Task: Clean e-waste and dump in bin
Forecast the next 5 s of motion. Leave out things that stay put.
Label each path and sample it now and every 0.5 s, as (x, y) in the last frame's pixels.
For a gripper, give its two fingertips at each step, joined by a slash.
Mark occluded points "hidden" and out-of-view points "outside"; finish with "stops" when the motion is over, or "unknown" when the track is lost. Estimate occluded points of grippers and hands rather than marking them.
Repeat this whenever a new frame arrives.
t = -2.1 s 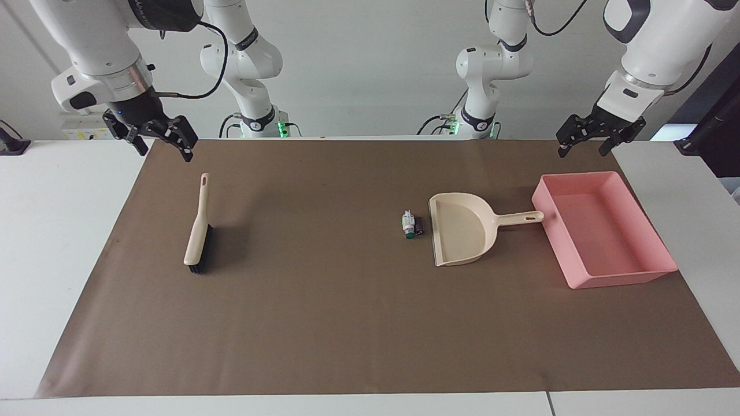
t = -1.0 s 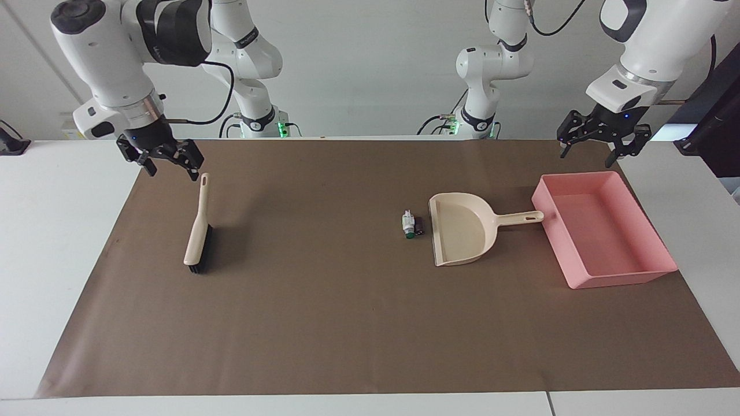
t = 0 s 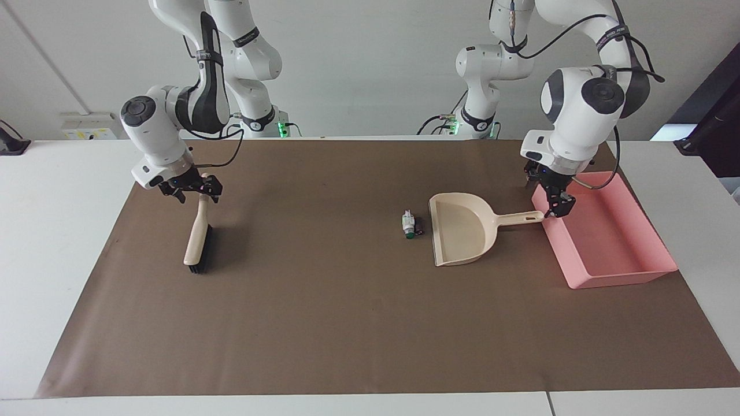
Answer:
beige hand brush: (199, 231) (199, 231) (199, 231) (199, 231) (212, 234) (271, 229) (311, 224) (349, 218) (397, 220) (431, 208) (433, 208)
white and green push-button switch: (408, 224) (408, 224) (408, 224) (408, 224) (408, 224) (408, 224) (408, 224) (408, 224) (411, 224) (437, 217) (439, 217)
small black electronic component: (419, 230) (419, 230) (419, 230) (419, 230) (419, 230) (419, 230) (419, 230) (419, 230) (421, 229) (458, 221) (460, 223)
robot's left gripper: (531, 188)/(549, 215) (509, 203)/(522, 227) (506, 206)/(517, 229) (498, 210)/(507, 231) (501, 218)/(506, 227) (506, 213)/(510, 222) (500, 210)/(502, 219) stops
robot's right gripper: (184, 202)/(215, 201) (188, 202)/(211, 202) (193, 203)/(213, 203) (200, 204)/(211, 204) (213, 203)/(221, 203) (265, 200)/(274, 200) (299, 198)/(308, 198) (336, 190)/(344, 189) (382, 196)/(389, 194) (417, 182)/(425, 179) (419, 181)/(426, 179)

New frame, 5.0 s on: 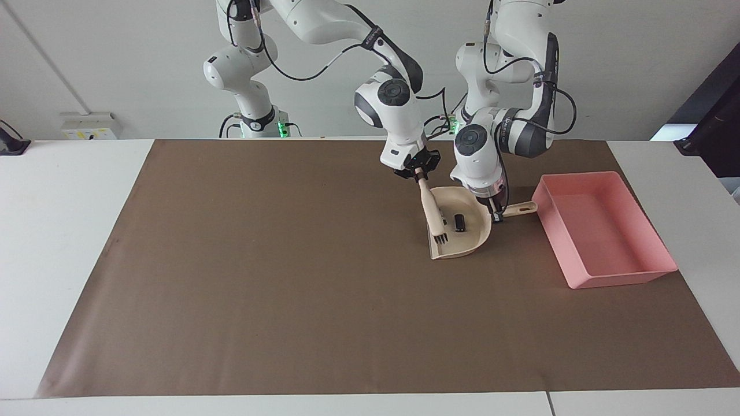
beige hand brush: (432, 208) (454, 203) (432, 188) (319, 195) (205, 228) (191, 237) (198, 240) (203, 241) stops
beige dustpan: (464, 221) (465, 222) (466, 221) (477, 213) (527, 202) (598, 195) (632, 203) (636, 217) (643, 216) (644, 205) (606, 197)
white and green push-button switch: (439, 217) (442, 217) (444, 216) (455, 208) (505, 197) (578, 192) (611, 201) (596, 215) hidden hidden hidden
small black electronic component: (460, 223) (470, 223) (478, 224) (490, 218) (542, 207) (613, 198) (648, 203) (614, 218) (577, 228) (577, 228) (570, 231)
robot's left gripper: (497, 212)/(500, 221) (498, 212)/(500, 221) (499, 214)/(501, 223) (511, 209)/(514, 218) (565, 194)/(570, 204) (637, 180)/(645, 190) (676, 182)/(684, 192) (683, 194)/(690, 204) (693, 187)/(700, 198) (707, 166)/(715, 176) (652, 172)/(659, 182)
robot's right gripper: (419, 181)/(426, 179) (441, 175)/(449, 172) (419, 156)/(427, 152) (321, 158)/(331, 157) (207, 192)/(216, 193) (191, 206)/(200, 206) (200, 209)/(208, 209) (203, 211)/(212, 211) (206, 212)/(215, 212) (196, 212)/(223, 211) (185, 207)/(222, 206)

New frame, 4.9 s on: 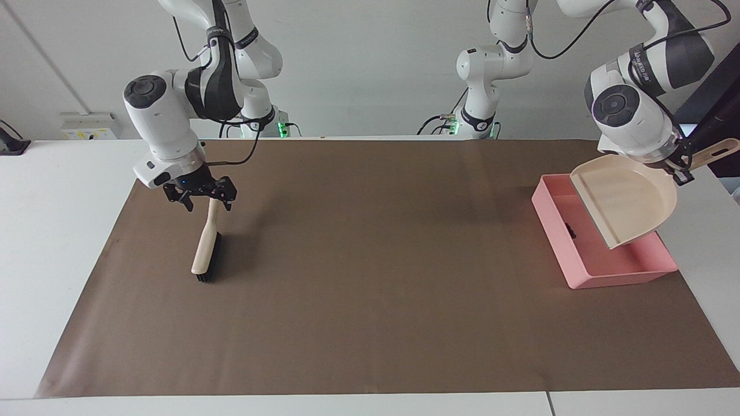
beige dustpan: (632, 195) (538, 202) (492, 216) (479, 224) (472, 227) stops
robot's left gripper: (681, 164)/(690, 174) (583, 185)/(588, 196) (523, 202)/(527, 211) (514, 213)/(518, 222) (506, 219)/(509, 228) (503, 218)/(507, 231) (515, 200)/(534, 221) (531, 195)/(563, 208) (556, 182)/(592, 186) (581, 147)/(618, 147) (581, 138)/(619, 137)
robot's right gripper: (192, 209)/(227, 209) (154, 176)/(194, 180) (138, 134)/(177, 143) (138, 136)/(177, 145) (134, 138)/(173, 146) (129, 139)/(168, 147) (131, 140)/(171, 148) (131, 141)/(172, 147) (145, 142)/(187, 147) (146, 152)/(188, 157) (145, 152)/(187, 158)

